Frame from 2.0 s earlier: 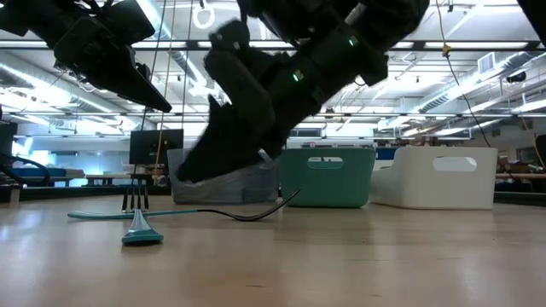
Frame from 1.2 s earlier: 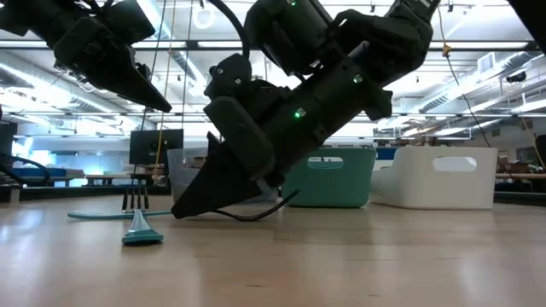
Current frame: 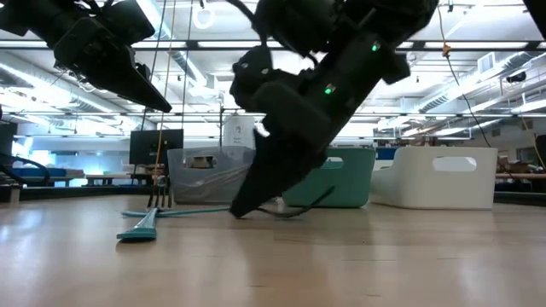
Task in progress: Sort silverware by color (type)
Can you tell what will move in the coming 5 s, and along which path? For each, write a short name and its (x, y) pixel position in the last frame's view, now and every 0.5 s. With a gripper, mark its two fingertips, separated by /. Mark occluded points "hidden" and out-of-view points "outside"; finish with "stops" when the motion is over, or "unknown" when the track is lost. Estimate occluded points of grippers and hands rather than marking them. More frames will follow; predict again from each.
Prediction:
teal-handled metal fork: (231, 209) (274, 198) (293, 194) (296, 155) (299, 118) (303, 114) (308, 109) (317, 118) (324, 125) (330, 127) (332, 127)
teal-handled metal fork: (150, 216) (171, 216) stops
robot's right gripper: (233, 215)/(234, 215) (278, 199)/(278, 199) (302, 198)/(302, 198) (303, 158)/(303, 158) (302, 122)/(302, 123) (306, 119)/(307, 120) (309, 113)/(310, 113) (308, 118)/(308, 118) (321, 128)/(323, 127) (329, 128)/(330, 128) (328, 130)/(330, 130)

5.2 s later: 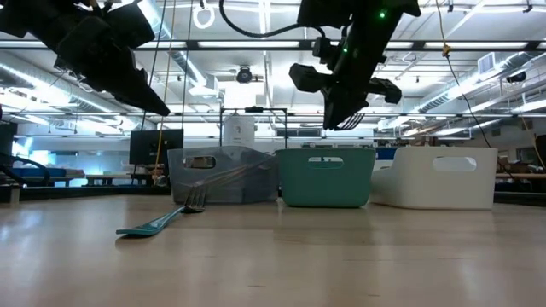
teal-handled metal fork: (332, 126) (329, 134) (329, 143) (329, 152) (328, 159) hidden hidden hidden hidden hidden hidden
robot's right gripper: (326, 128)/(328, 128) (322, 132)/(324, 132) (318, 144)/(320, 144) (322, 150)/(324, 150) (320, 155)/(322, 155) (320, 167)/(322, 167) (321, 178)/(323, 179) (321, 183)/(323, 184) (320, 183)/(325, 183) (318, 182)/(326, 183) (304, 165)/(311, 166)

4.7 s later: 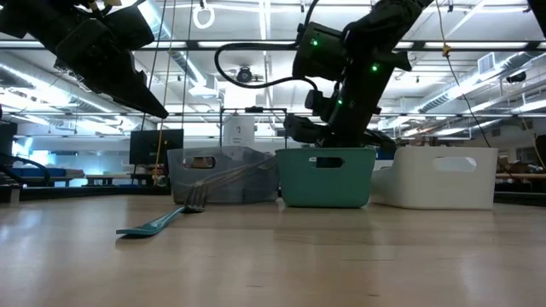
robot's right gripper: (318, 180)/(325, 180) (296, 154)/(303, 155) (277, 129)/(284, 131) (256, 111)/(263, 114) (233, 89)/(240, 93) (218, 76)/(225, 82) (210, 61)/(216, 67) (200, 46)/(205, 55) (193, 26)/(198, 37) (179, 4)/(184, 17) (132, 68)/(141, 79)

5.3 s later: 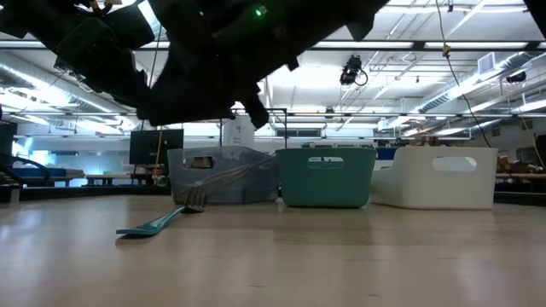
teal-handled metal fork: (170, 217) (170, 217) (170, 217) (170, 217) (171, 216) (185, 214) (195, 213) stops
robot's right gripper: (139, 115)/(150, 121) (142, 144)/(153, 149) (177, 192)/(188, 191) (173, 194)/(196, 194) (164, 211)/(190, 209) (175, 223)/(195, 218) (182, 227)/(187, 226) (185, 231)/(186, 230) stops

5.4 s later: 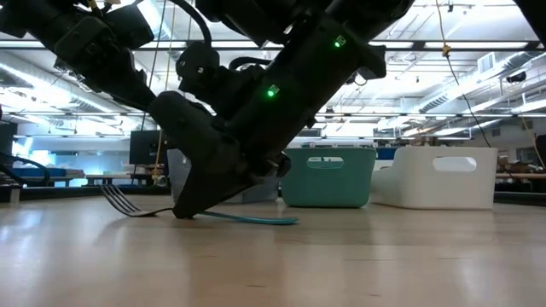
teal-handled metal fork: (197, 212) (209, 202) (221, 192) (233, 182) (248, 136) (254, 93) (263, 61) (269, 50) (275, 58) (287, 75) (301, 83)
robot's right gripper: (184, 224)/(186, 224) (192, 214)/(194, 214) (207, 187)/(209, 187) (212, 187)/(214, 187) (229, 145)/(230, 146) (238, 97)/(239, 98) (249, 64)/(250, 65) (254, 50)/(255, 51) (258, 60)/(259, 61) (273, 78)/(274, 78) (290, 87)/(291, 87)

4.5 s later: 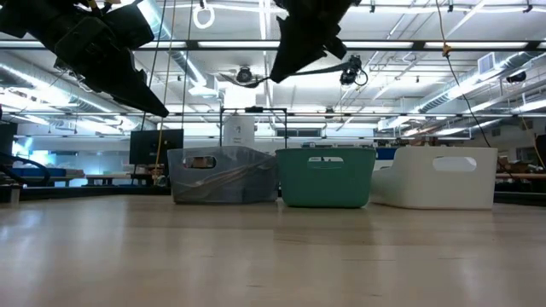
teal-handled metal fork: (287, 75) (301, 83) (312, 84) (325, 90) (333, 102) (333, 103) (328, 96) (327, 118) (326, 131) hidden hidden
robot's right gripper: (273, 78)/(274, 78) (290, 87)/(291, 87) (304, 87)/(306, 87) (317, 88)/(318, 88) (327, 105)/(328, 105) (328, 109)/(329, 108) (320, 97)/(321, 97) (320, 120)/(321, 120) (314, 134)/(316, 134) (314, 151)/(316, 151) (313, 162)/(315, 163)

